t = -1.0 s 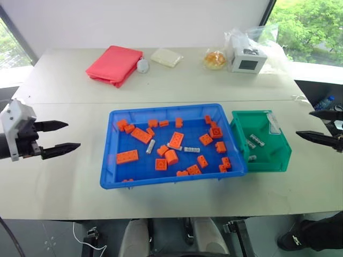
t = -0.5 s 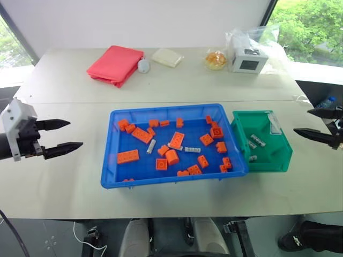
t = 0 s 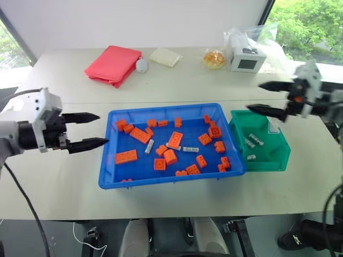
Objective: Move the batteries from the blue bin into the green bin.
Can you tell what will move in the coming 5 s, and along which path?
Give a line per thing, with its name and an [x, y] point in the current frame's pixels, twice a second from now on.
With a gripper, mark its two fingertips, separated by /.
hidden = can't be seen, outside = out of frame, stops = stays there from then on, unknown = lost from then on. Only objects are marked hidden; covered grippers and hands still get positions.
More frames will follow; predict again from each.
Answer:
grey battery: [151, 146] [151, 146] [151, 146] [149, 147] [183, 113] [255, 125] [255, 154] [255, 154] hidden hidden [255, 154]
grey battery: [175, 147] [175, 147] hidden hidden [175, 145] [175, 145] [175, 145] [175, 145] [175, 145] [174, 145] [243, 120]
left gripper: [100, 118]/[109, 140] [113, 133]/[112, 161] [114, 131]/[114, 159] [119, 129]/[118, 156] [128, 125]/[128, 152] [141, 128]/[140, 155] [141, 128]/[140, 155] [138, 131]/[138, 158] [137, 128]/[138, 155] [137, 123]/[139, 150] [142, 124]/[144, 150]
right gripper: [258, 86]/[246, 107] [166, 117]/[158, 138] [153, 139]/[149, 157] [148, 143]/[145, 154] [184, 109]/[177, 119] [258, 121]/[246, 130] [220, 105]/[209, 126] [190, 135]/[185, 145] [180, 145]/[176, 151] [178, 144]/[176, 148] [247, 121]/[244, 125]

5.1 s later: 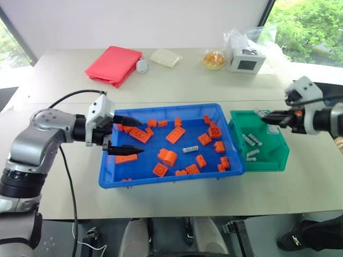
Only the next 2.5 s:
grey battery: [260, 114] [247, 142] hidden hidden hidden hidden
grey battery: [191, 149] [191, 149] [191, 149] [202, 133] [232, 118] [255, 133]
grey battery: [257, 140] [254, 133] hidden hidden [256, 134] [254, 133]
small orange brick: [202, 161] [202, 161] [202, 161] [207, 167] stops
left gripper: [143, 124]/[145, 150] [148, 120]/[150, 146] [147, 120]/[149, 147] [146, 122]/[149, 148] [148, 121]/[150, 146] [150, 122]/[151, 147]
right gripper: [264, 115]/[260, 119] [234, 99]/[224, 116] [194, 135]/[196, 155] [201, 128]/[201, 138] [237, 109]/[231, 116] [266, 114]/[257, 123]

